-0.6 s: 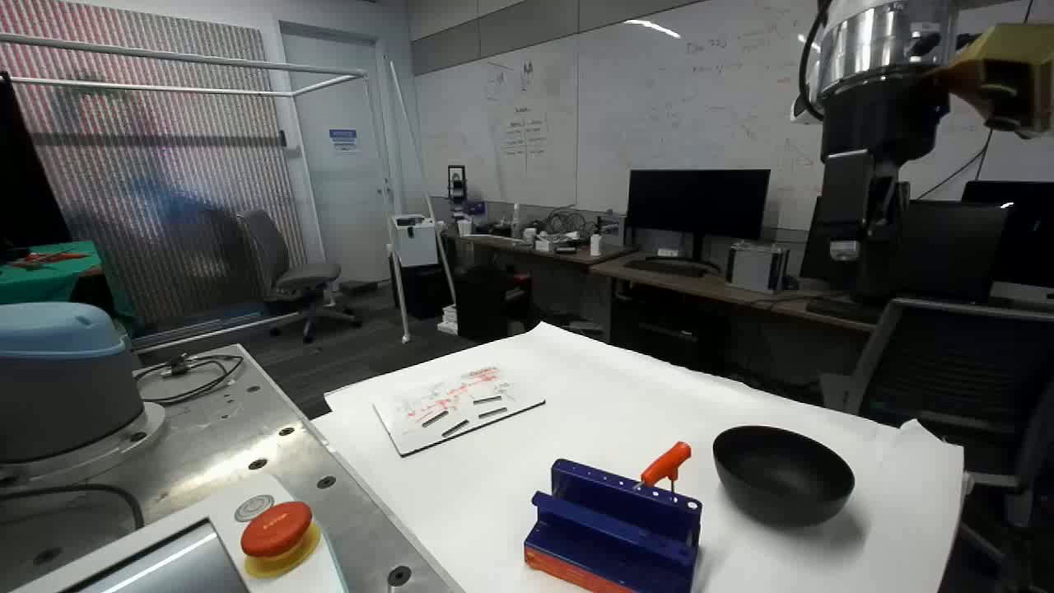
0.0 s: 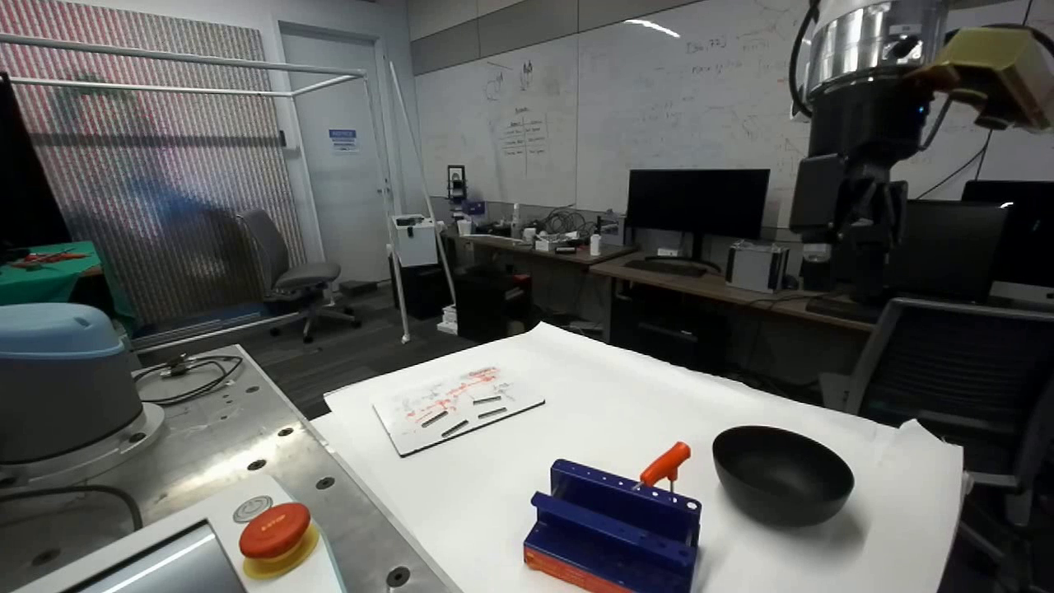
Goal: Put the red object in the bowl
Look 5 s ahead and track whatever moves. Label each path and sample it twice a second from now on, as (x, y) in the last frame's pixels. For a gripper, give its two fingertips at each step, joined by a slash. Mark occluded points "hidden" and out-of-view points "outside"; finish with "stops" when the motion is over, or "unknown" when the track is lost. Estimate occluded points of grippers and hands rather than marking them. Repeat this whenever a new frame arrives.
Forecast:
red T-handle hex key: (667, 473) (667, 473) (667, 473) (667, 473) (669, 472) (667, 456) (684, 410) (752, 376) (781, 416) (767, 446) (756, 473)
gripper: (864, 295)/(819, 295) (798, 365)/(723, 383) (737, 432)/(660, 449) (720, 456)/(646, 473) (699, 474)/(653, 484) (683, 470)/(667, 474) (690, 402)/(672, 407) (771, 365)/(753, 371) (791, 415)/(776, 422) (772, 429)/(751, 440) (764, 402)/(709, 428)

